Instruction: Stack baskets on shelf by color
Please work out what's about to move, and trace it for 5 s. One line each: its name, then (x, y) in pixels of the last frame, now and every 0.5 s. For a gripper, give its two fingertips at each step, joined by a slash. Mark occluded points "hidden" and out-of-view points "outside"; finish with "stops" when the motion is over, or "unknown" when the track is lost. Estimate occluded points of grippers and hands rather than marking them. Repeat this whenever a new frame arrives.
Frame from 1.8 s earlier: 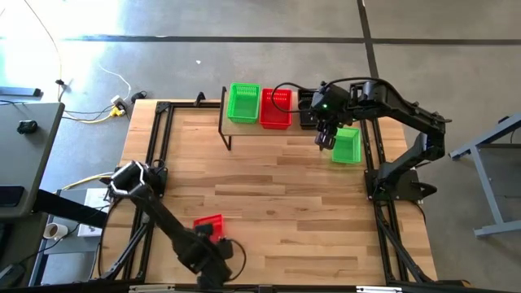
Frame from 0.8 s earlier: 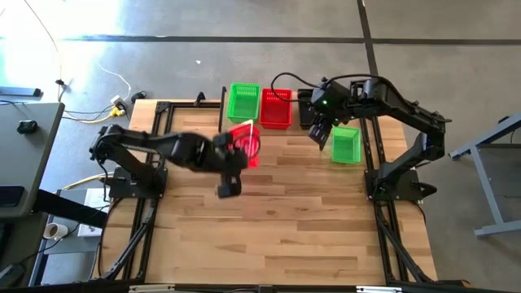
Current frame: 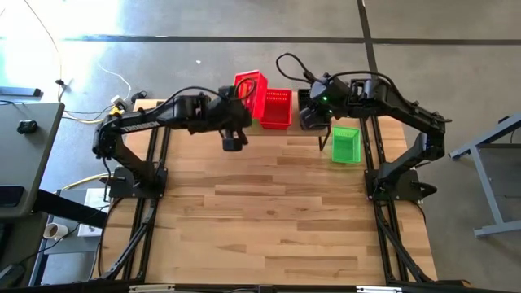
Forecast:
red plastic basket: (250, 94) (241, 94) (238, 105) (238, 114) (238, 117) (240, 118) (241, 119) (242, 121) (247, 109) (262, 95) (276, 87)
robot's left gripper: (246, 117)/(246, 117) (237, 116)/(237, 116) (230, 128)/(230, 128) (230, 134)/(230, 134) (231, 137)/(231, 137) (232, 140)/(232, 140) (233, 137)/(233, 137) (235, 140)/(233, 143) (237, 139)/(235, 149) (235, 140)/(234, 150) (233, 135)/(233, 146)
robot's right gripper: (307, 108)/(314, 103) (284, 93)/(290, 90) (261, 108)/(267, 106) (251, 119)/(257, 117) (253, 120)/(259, 118) (252, 120)/(258, 118) (254, 122)/(256, 122) (256, 119)/(256, 119) (262, 105)/(262, 105) (278, 92)/(278, 92) (292, 91)/(292, 91)

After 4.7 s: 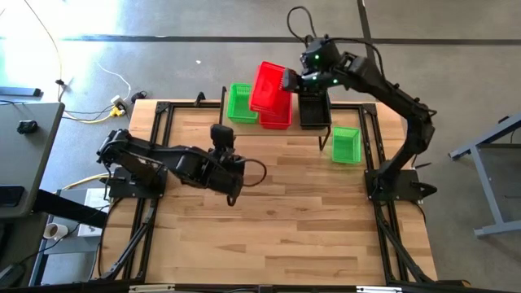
red plastic basket: (269, 88) (282, 87) (278, 81) (279, 95) (279, 101) (278, 104) (278, 110) stops
robot's left gripper: (235, 137)/(234, 148) (231, 129)/(232, 141) (224, 113)/(224, 125) (222, 113)/(223, 124) (225, 113)/(226, 125) stops
robot's right gripper: (282, 90)/(282, 90) (297, 90)/(297, 90) (290, 77)/(290, 77) (292, 96)/(292, 96) (292, 102)/(292, 102) (291, 102)/(292, 103) (291, 96)/(294, 97) (306, 109)/(309, 108) (327, 117)/(331, 115) (348, 124)/(353, 124) (353, 127)/(358, 128)

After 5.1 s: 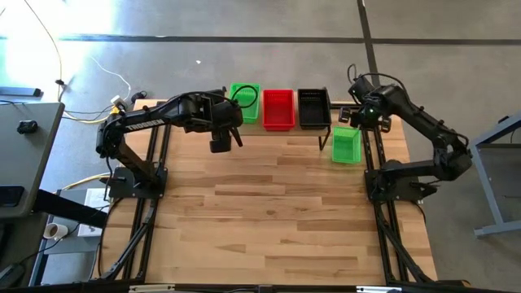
green plastic basket: (346, 145) (346, 145) (346, 145) (346, 145) (349, 132) (355, 107) (354, 77) (329, 85) (296, 108) (269, 129) (256, 139)
robot's left gripper: (225, 116)/(227, 127) (225, 116)/(227, 127) (226, 116)/(227, 128) (227, 117)/(228, 129) (228, 117)/(229, 129) (228, 117)/(229, 129) (236, 118)/(237, 130) (252, 135)/(250, 147) (253, 148)/(253, 161) (253, 167)/(252, 179) (255, 164)/(255, 176)
robot's right gripper: (353, 128)/(357, 129) (355, 141)/(359, 142) (357, 143)/(362, 144) (356, 148)/(360, 149) (357, 142)/(357, 142) (369, 113)/(369, 113) (371, 80)/(371, 80) (344, 89)/(344, 89) (310, 107)/(310, 107) (284, 127)/(284, 127) (272, 135)/(272, 135)

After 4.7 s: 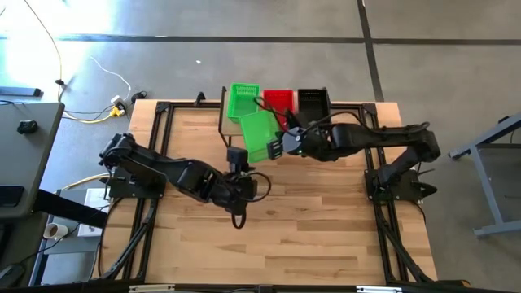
green plastic basket: (261, 136) (253, 141) (251, 142) (251, 142) (247, 130) (244, 106) (245, 93) (244, 91) (244, 95) (243, 100) (242, 104)
robot's left gripper: (255, 168)/(254, 181) (254, 160)/(255, 172) (253, 159)/(253, 165) (251, 163)/(251, 164) (241, 153)/(241, 154) (238, 127)/(238, 127) (239, 112)/(239, 112) (237, 106)/(237, 106) (238, 110)/(238, 110) (236, 115)/(236, 115) (237, 121)/(237, 121)
robot's right gripper: (276, 132)/(276, 132) (269, 139)/(270, 139) (268, 141)/(268, 141) (266, 140)/(266, 140) (268, 123)/(275, 120) (280, 110)/(287, 105) (280, 110)/(287, 105) (283, 103)/(290, 99) (284, 99)/(292, 95) stops

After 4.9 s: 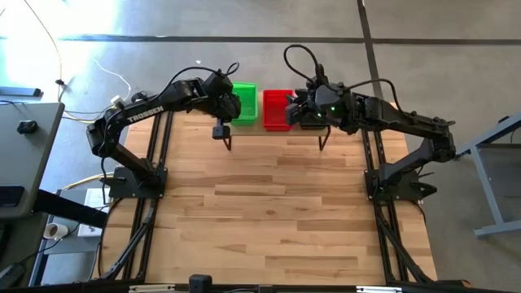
robot's left gripper: (237, 118)/(237, 119) (237, 123)/(237, 124) (237, 118)/(236, 126) (235, 112)/(235, 121) (228, 119)/(229, 127) (215, 131)/(217, 138) (205, 146)/(206, 153) (207, 159)/(207, 165) (210, 163)/(210, 169) stops
robot's right gripper: (286, 95)/(294, 91) (286, 95)/(294, 91) (286, 95)/(294, 91) (287, 104)/(295, 98) (304, 118)/(310, 110) (310, 113)/(314, 106) (325, 99)/(329, 92) (351, 112)/(354, 105) (342, 134)/(344, 128) (333, 154)/(333, 148) (327, 164)/(327, 159)

